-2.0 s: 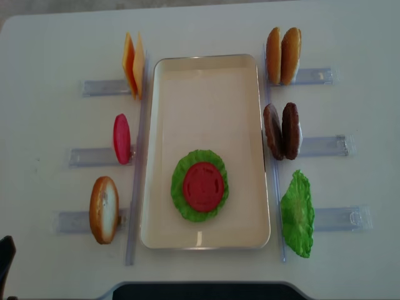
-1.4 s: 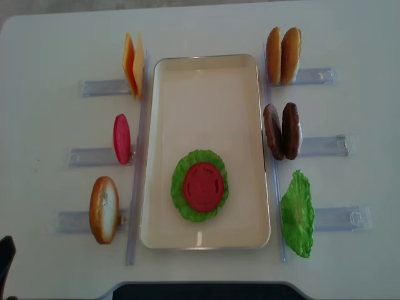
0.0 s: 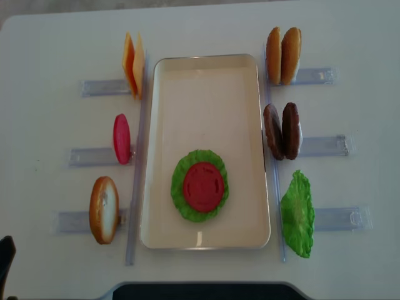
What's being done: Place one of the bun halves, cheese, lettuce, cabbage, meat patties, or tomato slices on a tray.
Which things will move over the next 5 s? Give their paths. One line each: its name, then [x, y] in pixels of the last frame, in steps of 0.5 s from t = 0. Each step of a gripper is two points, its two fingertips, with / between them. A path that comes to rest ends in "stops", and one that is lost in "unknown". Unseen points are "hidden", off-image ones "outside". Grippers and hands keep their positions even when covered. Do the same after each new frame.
right gripper: outside outside outside [282, 123]/[308, 117] [269, 117]/[297, 113] [259, 118]/[289, 114] [255, 127]/[284, 123] [254, 134]/[283, 128] [256, 134]/[283, 129] [259, 133]/[284, 128] [265, 127]/[282, 124]

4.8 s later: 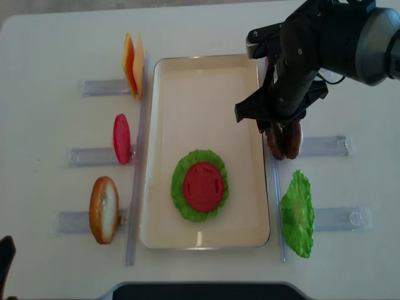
brown meat patty: [275, 132] [279, 122] [285, 106] [293, 107] [294, 124] [297, 167] [292, 188] [209, 253] [178, 212] [181, 180] [189, 175]
right gripper: [262, 133]/[281, 129] [270, 119]/[283, 117] [279, 100]/[289, 100] [286, 98]/[295, 97] [288, 114]/[298, 113] [290, 156]/[299, 155] [281, 182]/[278, 178] [210, 239]/[209, 244] [183, 200]/[180, 198] [185, 170]/[183, 166] [193, 166]/[190, 163]

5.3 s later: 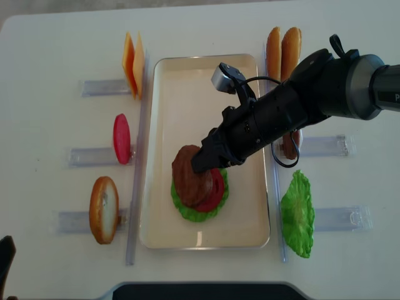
brown meat patty: [193, 176] [196, 177] [197, 177] [200, 179] stops
right gripper: [196, 167]/[194, 164] [199, 169]/[197, 166] [203, 170]/[198, 167] [214, 174]/[200, 172] [222, 154]/[207, 147] [230, 133]/[215, 121] [248, 133]/[237, 118] [333, 153]/[341, 147] outside outside outside

